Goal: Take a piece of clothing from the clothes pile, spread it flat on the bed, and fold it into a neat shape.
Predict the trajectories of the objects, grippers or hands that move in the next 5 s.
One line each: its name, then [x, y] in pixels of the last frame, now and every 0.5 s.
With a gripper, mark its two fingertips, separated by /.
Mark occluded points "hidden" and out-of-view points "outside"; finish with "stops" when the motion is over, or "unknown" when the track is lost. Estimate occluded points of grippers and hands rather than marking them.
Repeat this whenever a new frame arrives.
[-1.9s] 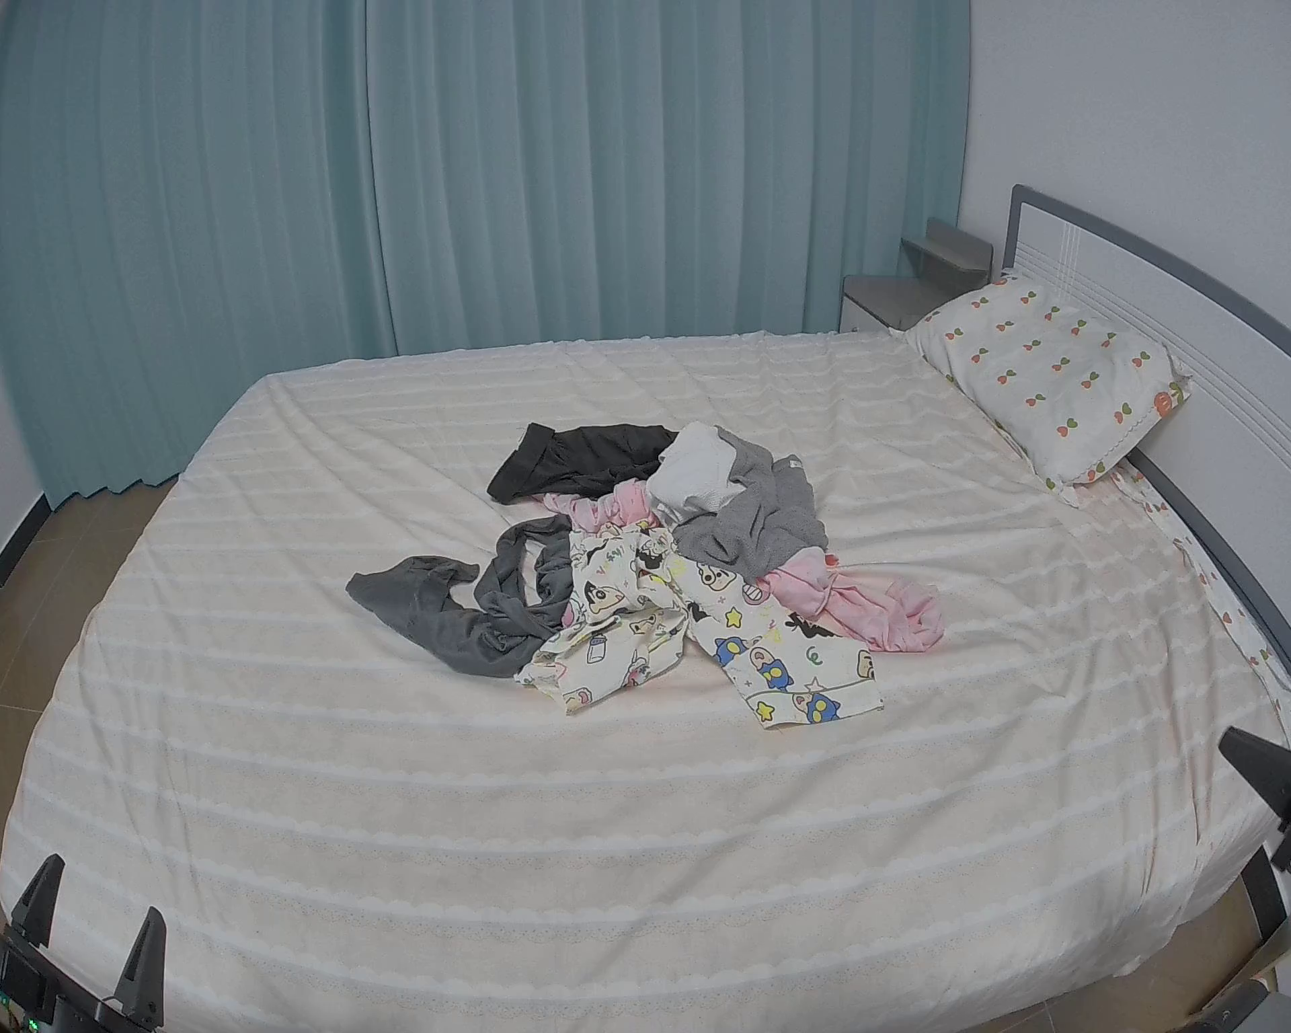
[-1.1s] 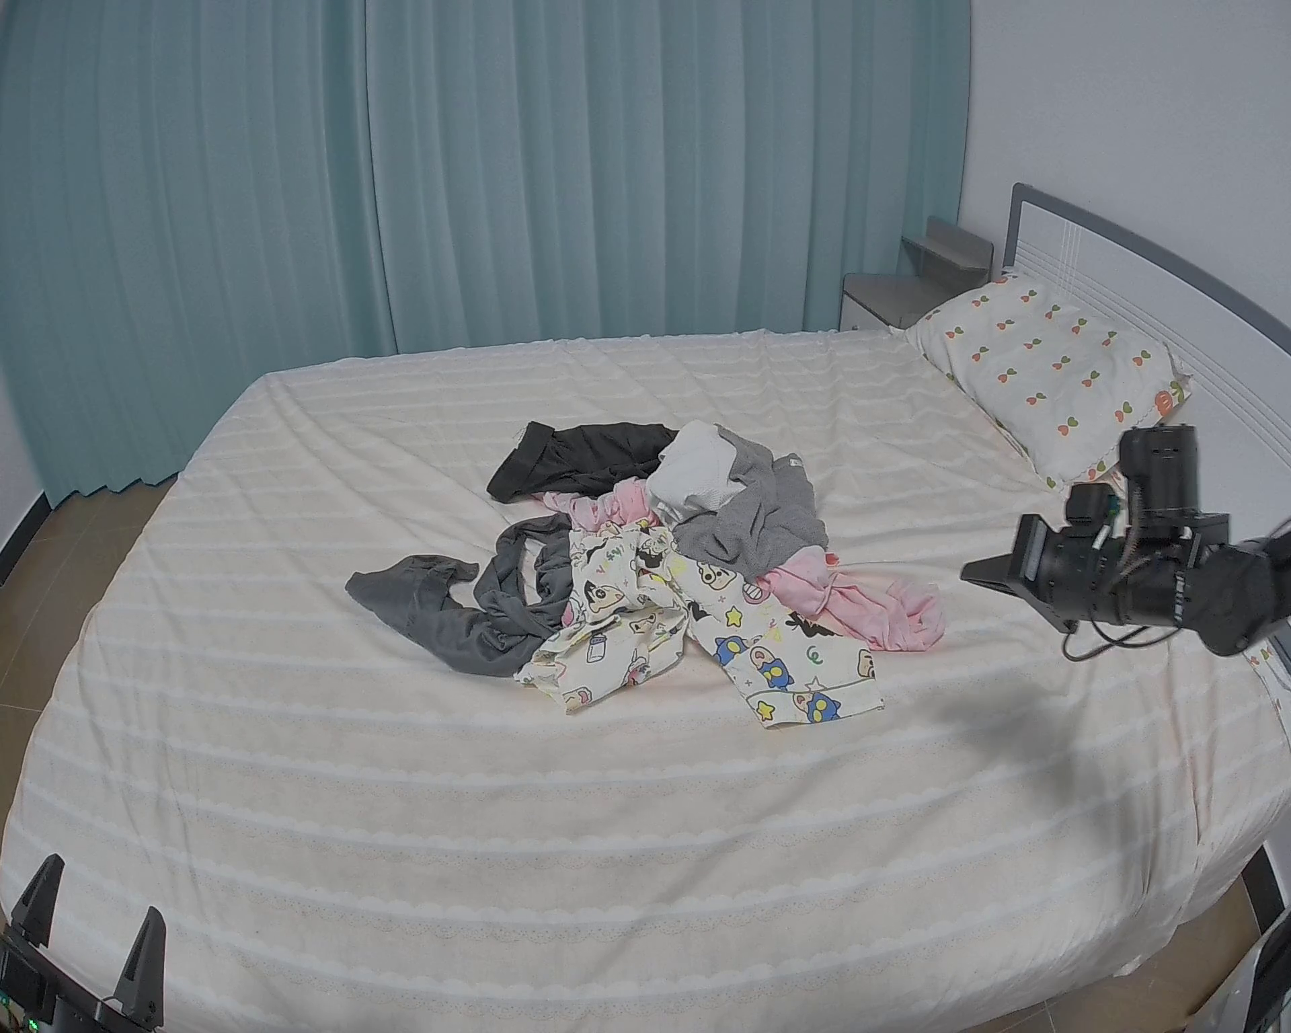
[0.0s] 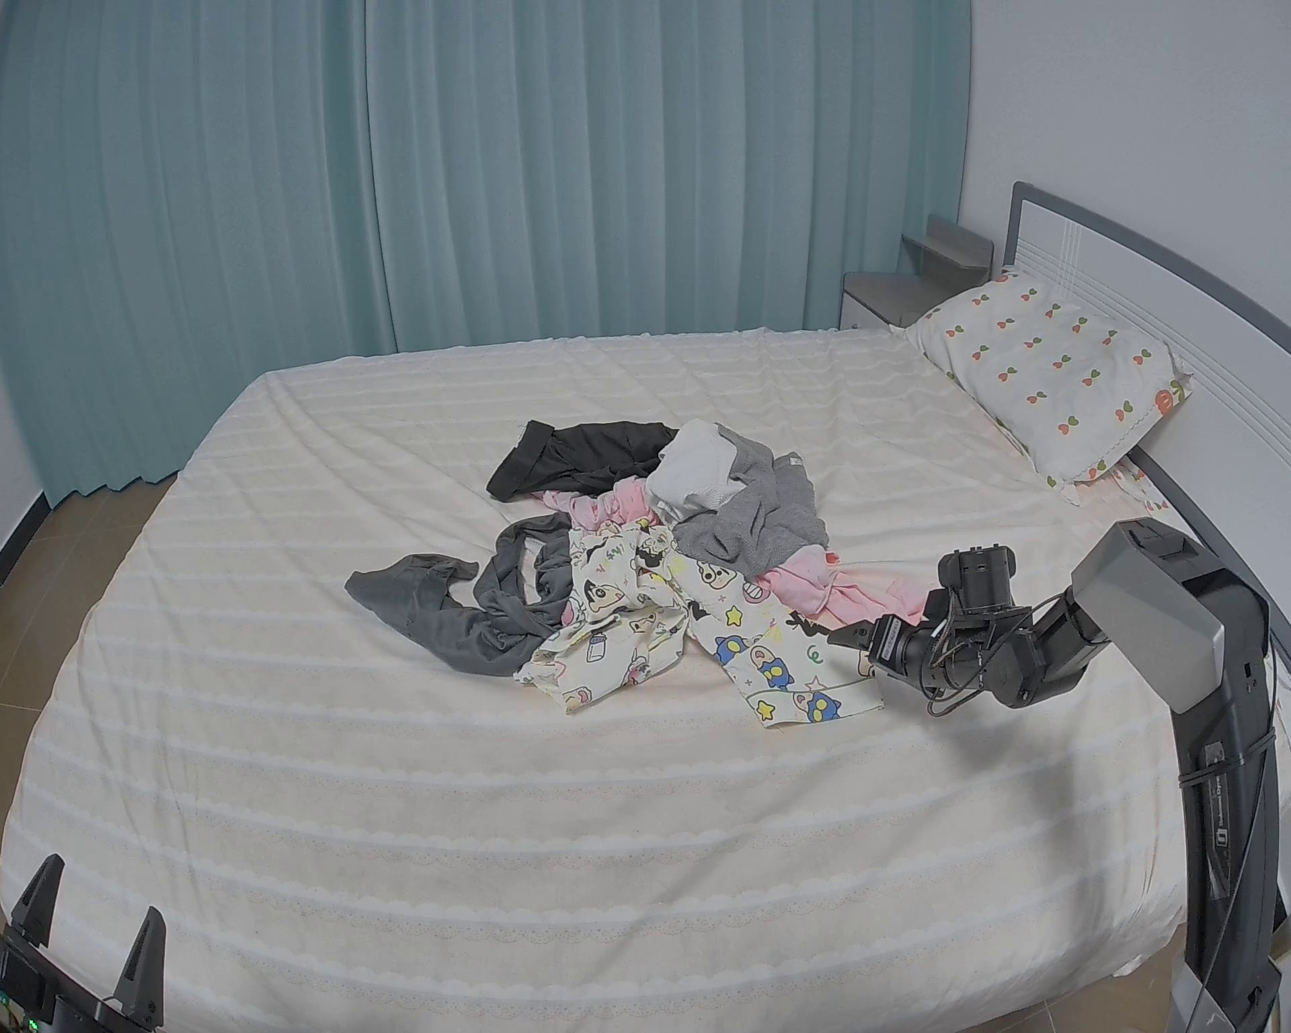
cartoon print pajama shirt: [684, 623] [684, 623] [682, 623] [683, 623] [690, 626] [708, 630] [751, 615] [883, 671] [839, 606] [737, 589] [723, 599]
robot's left gripper: [63, 860]/[155, 911] [63, 860]/[155, 911] [63, 860]/[155, 911] [63, 860]/[155, 911] [63, 860]/[155, 911] [62, 855]/[156, 913] [61, 736]/[141, 840] [323, 703]/[411, 813] [510, 745]/[613, 833] [557, 734]/[672, 803] [691, 726]/[814, 767]
robot's right gripper: [832, 641]/[889, 673] [802, 659]/[860, 688] [824, 683]/[828, 685] [831, 678]/[835, 680] [853, 669]/[856, 671] [891, 624]/[893, 625] [922, 431]/[924, 434] [970, 141]/[969, 149] [816, 49]/[819, 58] [725, 119]/[729, 127] [712, 137]/[717, 145]

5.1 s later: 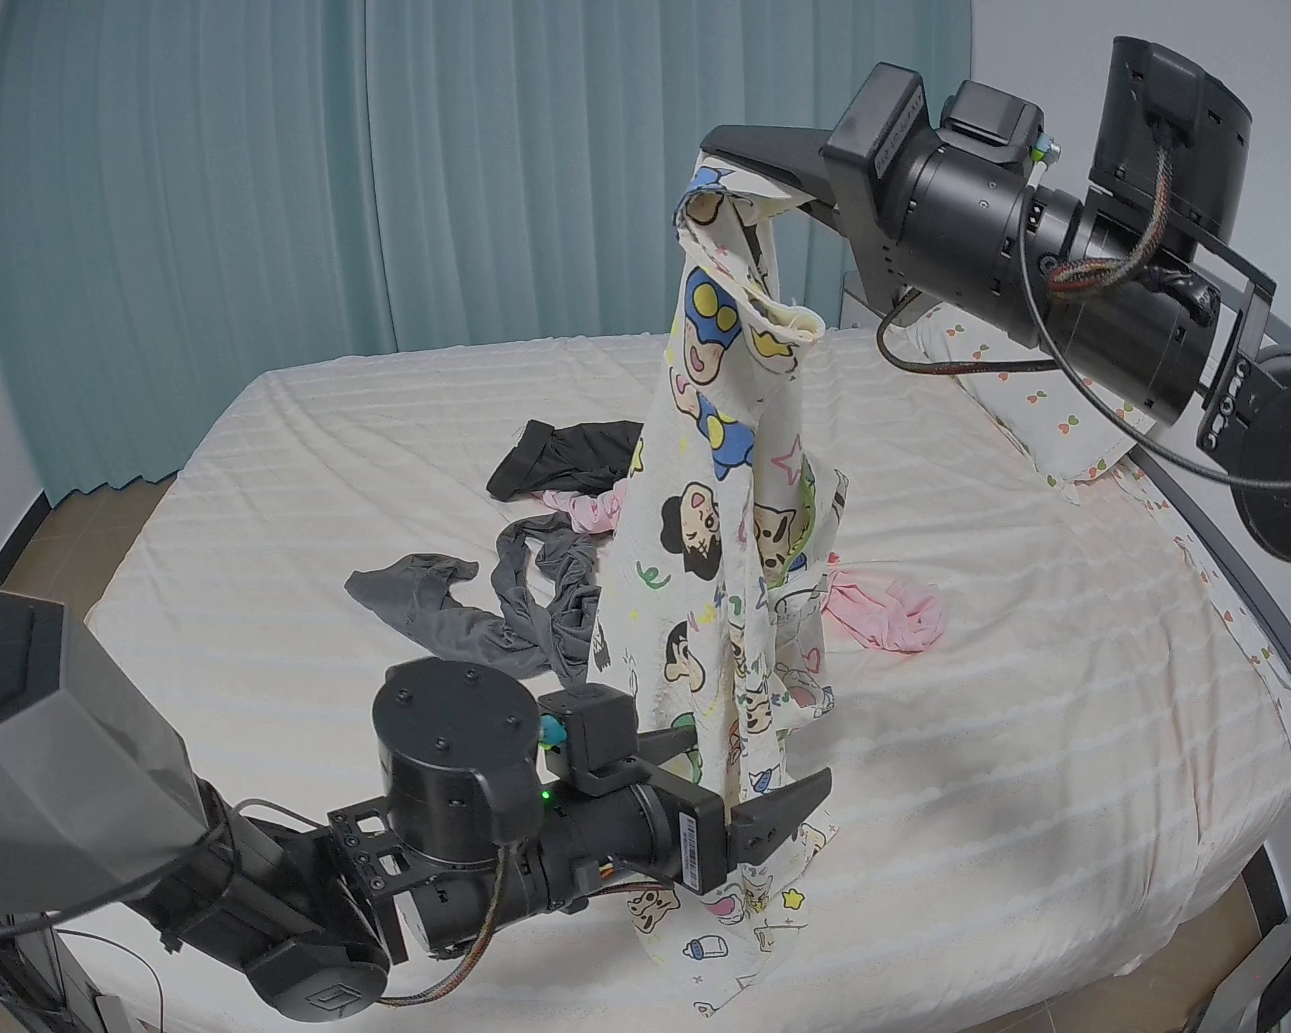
cartoon print pajama shirt: [720, 601] [717, 606] [715, 610] [715, 611] [717, 607] [710, 596] [706, 597] [745, 618] [753, 635] [708, 622] [663, 609]
robot's left gripper: [699, 737]/[821, 777] [724, 786]/[847, 834] [721, 770]/[838, 805] [717, 786]/[820, 812] [720, 819]/[815, 849] [722, 838]/[812, 865] [769, 836]/[773, 837] [712, 813]/[716, 814] [520, 691]/[524, 692] [365, 498]/[369, 497] [288, 384]/[292, 382]
robot's right gripper: [711, 140]/[716, 148] [713, 154]/[717, 162] [709, 155]/[714, 162] [709, 150]/[714, 157] [713, 136]/[717, 144] [675, 101]/[679, 110] [683, 101]/[687, 110] [825, 170]/[828, 177] [860, 187]/[863, 193] [896, 272]/[900, 276] [953, 180]/[958, 185]

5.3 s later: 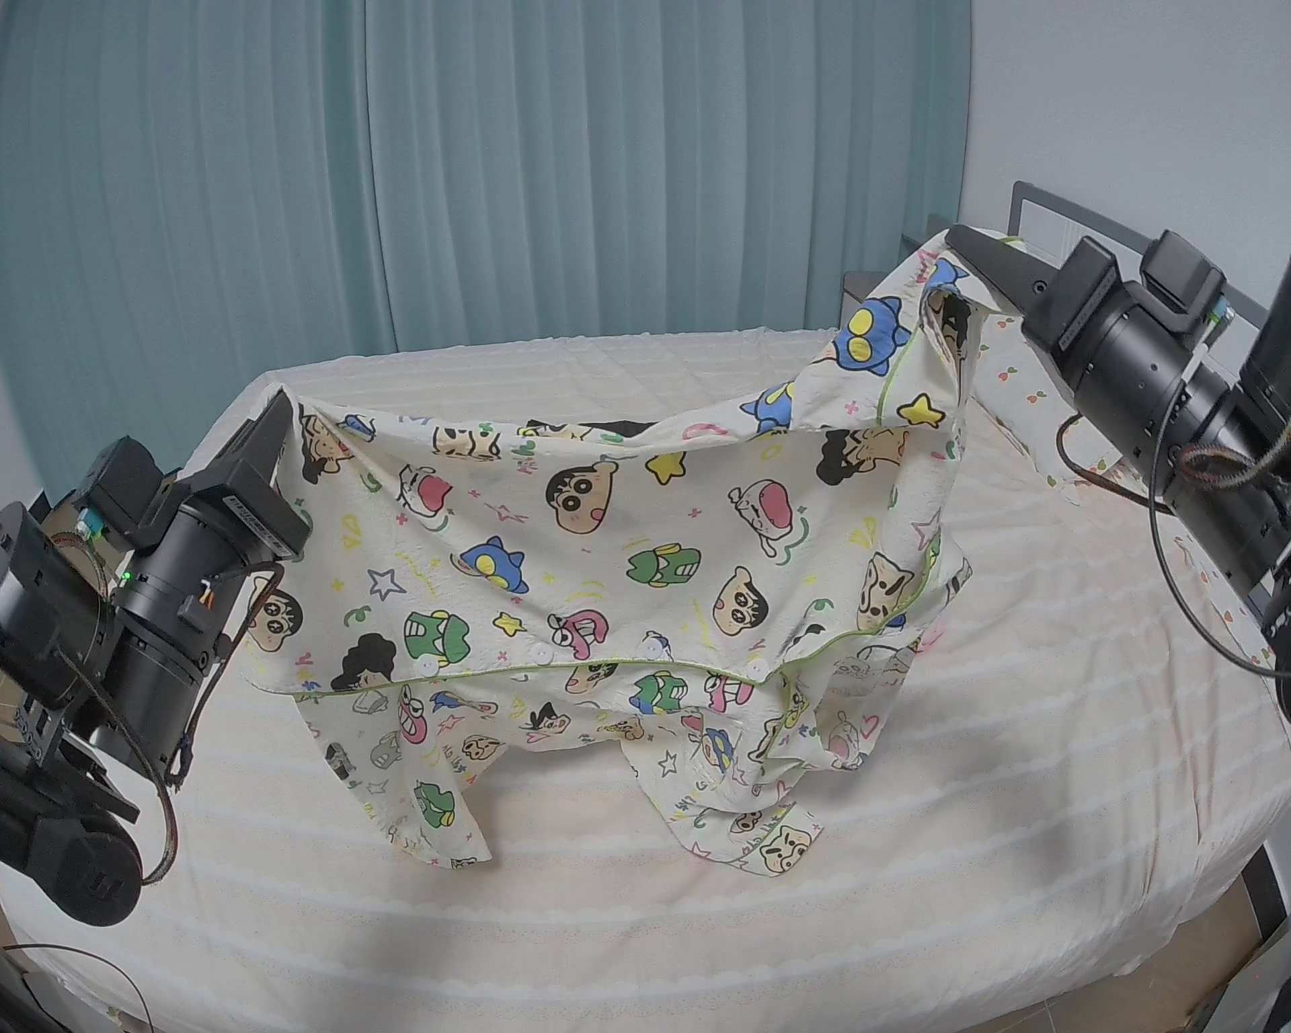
cartoon print pajama shirt: [635, 601] [636, 619] [632, 619] [635, 622] [637, 627] [632, 630] [627, 631] [621, 621] [618, 619] [631, 642] [643, 665]
robot's left gripper: [279, 414]/[284, 412] [269, 432]/[273, 430] [269, 432]/[272, 430] [256, 425]/[260, 423] [253, 427]/[257, 425] [245, 421]/[248, 419] [243, 420]/[247, 418] [207, 402]/[211, 400] [171, 385]/[174, 383] [153, 399]/[156, 398] [164, 437]/[168, 437]
robot's right gripper: [964, 233]/[967, 238] [963, 291]/[965, 296] [952, 297]/[955, 302] [945, 301]/[948, 306] [938, 303]/[941, 307] [933, 305]/[936, 310] [927, 307]/[929, 312] [950, 257]/[953, 262] [1063, 219]/[1063, 224] [1137, 209]/[1134, 215] [1094, 250]/[1093, 255]

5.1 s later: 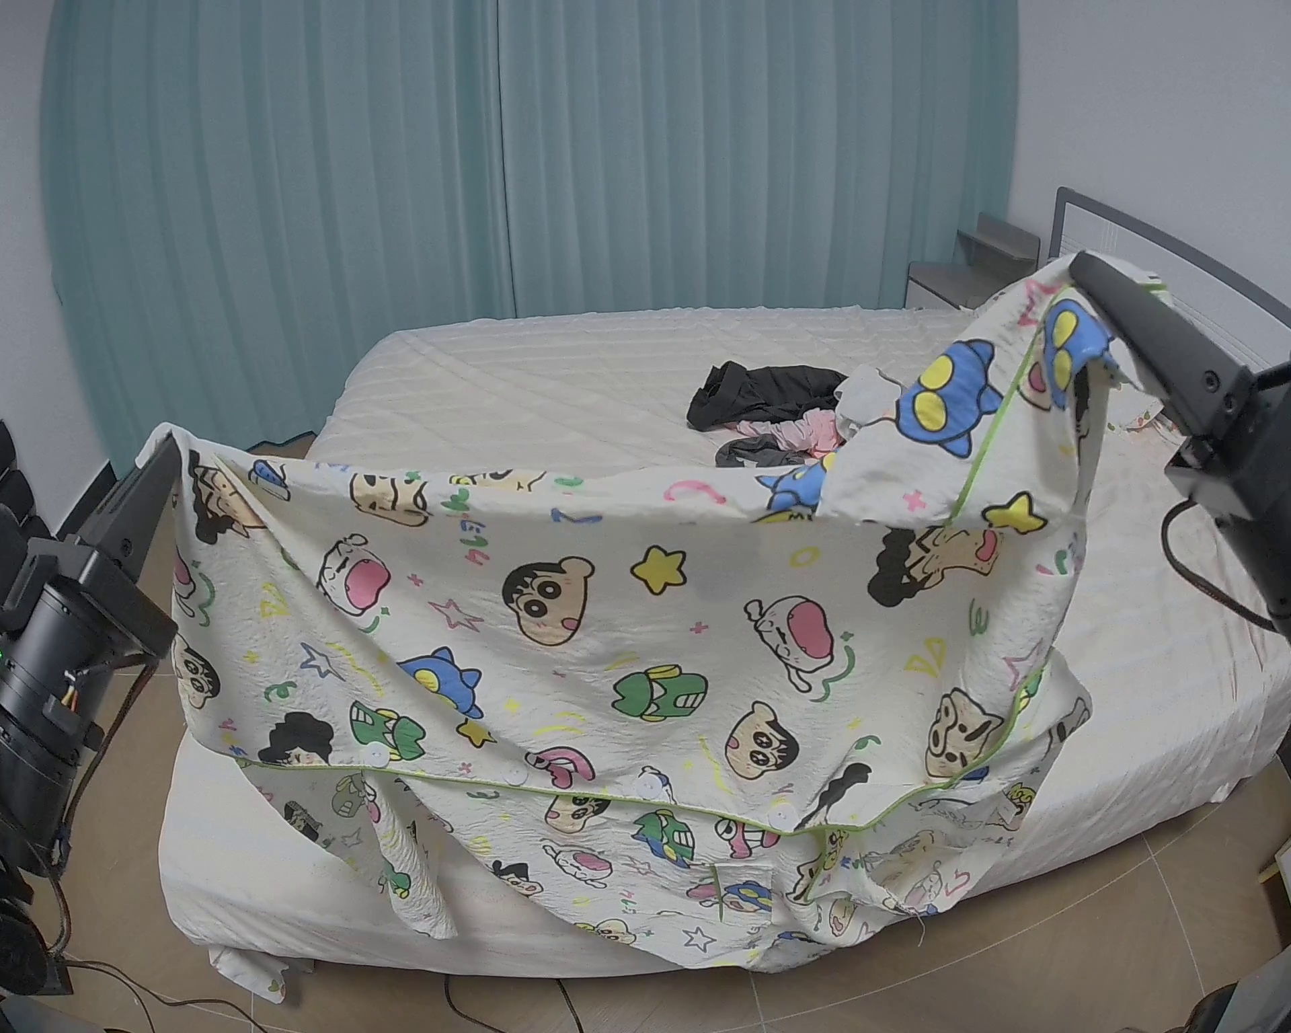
cartoon print pajama shirt: [645, 670] [645, 712] [644, 754] [639, 795] [629, 823] [627, 837] stops
robot's left gripper: [180, 456]/[184, 455] [275, 523]/[279, 523] [353, 511]/[357, 511] [406, 552]/[410, 551] [413, 585]/[429, 583] [360, 603]/[434, 588] [339, 622]/[410, 600] [335, 642]/[400, 601] [344, 729]/[388, 664] [344, 757]/[386, 691] [346, 764]/[388, 699]
robot's right gripper: [1065, 274]/[1065, 278] [943, 342]/[946, 345] [877, 376]/[881, 378] [803, 444]/[808, 446] [761, 511]/[789, 519] [768, 505]/[826, 550] [803, 541]/[854, 602] [846, 594]/[909, 641] [852, 773]/[923, 766] [823, 795]/[900, 777] [843, 794]/[849, 792]

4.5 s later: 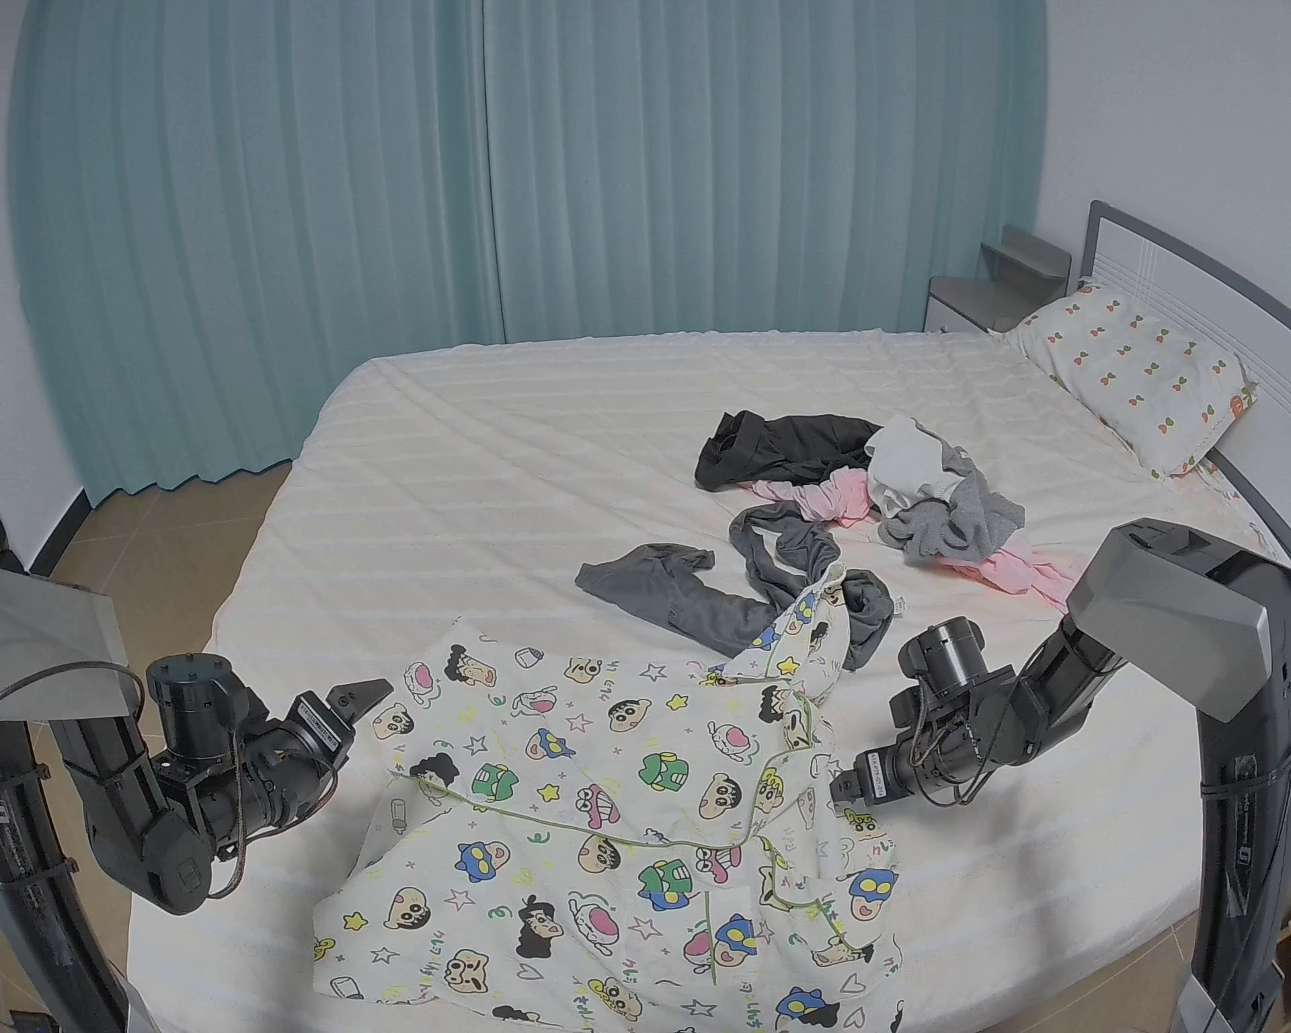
cartoon print pajama shirt: [627, 837] [627, 837] [644, 838] [661, 839] [678, 839] [700, 833] [699, 830] [697, 814] [696, 764] [696, 746] [696, 745]
robot's left gripper: [344, 757]/[386, 691] [346, 764]/[388, 699] [340, 764]/[383, 698] [337, 777]/[389, 722] [342, 788]/[394, 735] [350, 806]/[404, 754] [356, 851]/[415, 817] [359, 858]/[414, 824] [363, 873]/[422, 843] [366, 881]/[427, 852] [366, 881]/[427, 853]
robot's right gripper: [823, 795]/[900, 777] [843, 794]/[849, 792] [869, 793]/[873, 792] [952, 770]/[955, 769] [997, 751]/[1000, 751] [1017, 744]/[1024, 743] [964, 764]/[1033, 766] [926, 808]/[988, 814] [897, 885]/[964, 874] [849, 911]/[926, 893] [861, 914]/[888, 908]

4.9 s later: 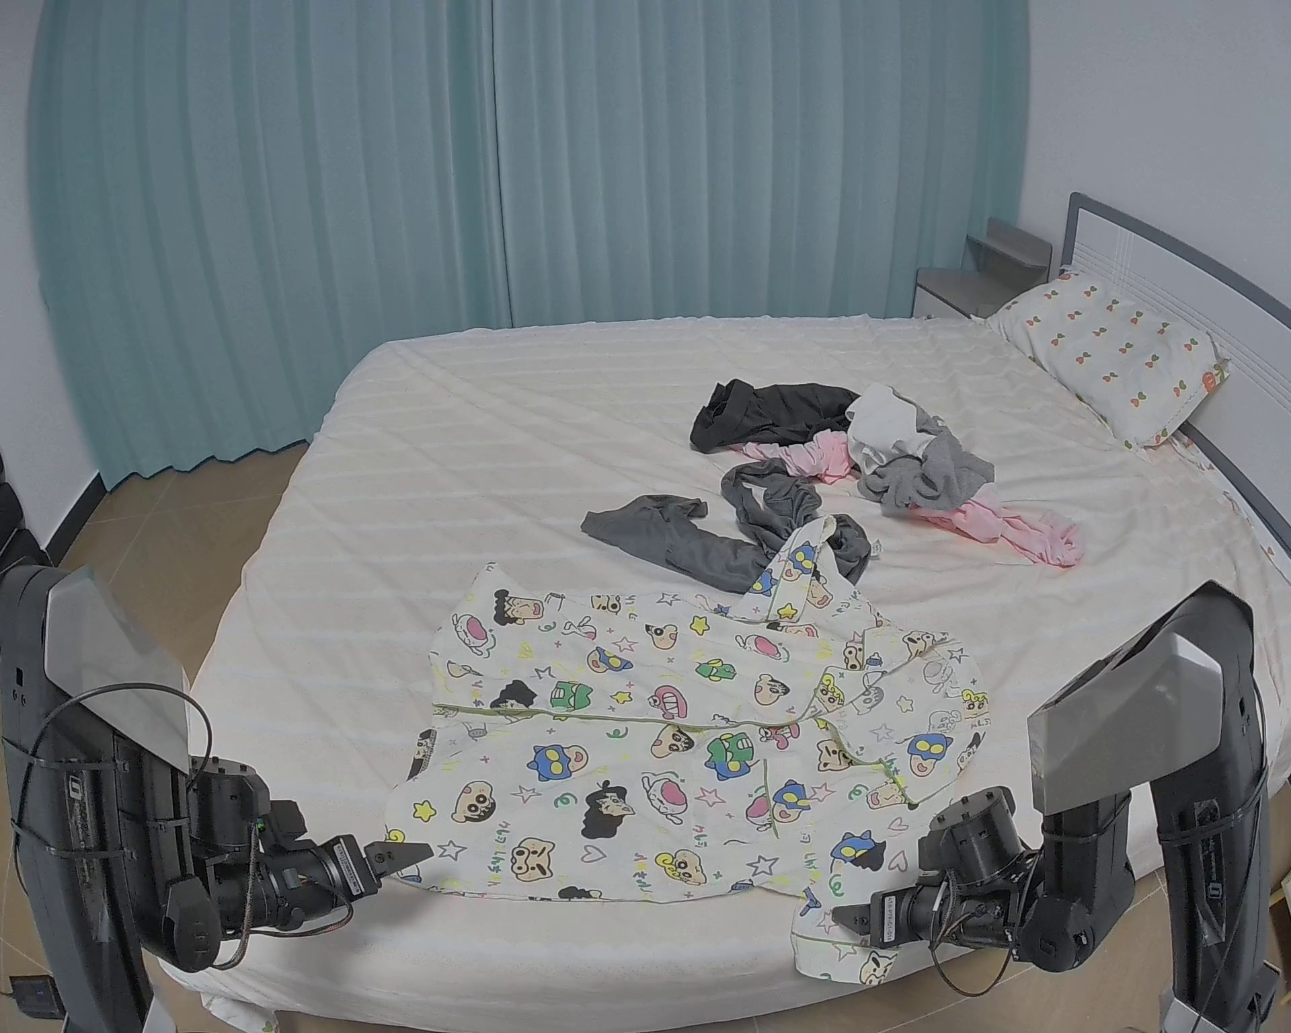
cartoon print pajama shirt: [696, 744] [697, 746] [698, 747] [697, 747] [693, 750] [688, 755] [684, 757] [680, 757] [676, 757] [672, 760] [667, 774]
robot's left gripper: [366, 882]/[427, 853] [358, 880]/[428, 865] [373, 871]/[451, 862] [392, 865]/[431, 860] [397, 885]/[401, 884] [389, 906]/[393, 906] [386, 916]/[390, 916] [366, 902]/[370, 902] [357, 894]/[361, 894] [357, 902]/[361, 902] [358, 943]/[362, 944]
robot's right gripper: [843, 912]/[902, 899] [900, 911]/[904, 909] [910, 909]/[914, 908] [911, 911]/[916, 909] [918, 920]/[923, 919] [927, 935]/[932, 933] [883, 941]/[932, 919] [836, 955]/[913, 923] [824, 945]/[892, 920] [876, 937]/[879, 936] [896, 947]/[899, 945]

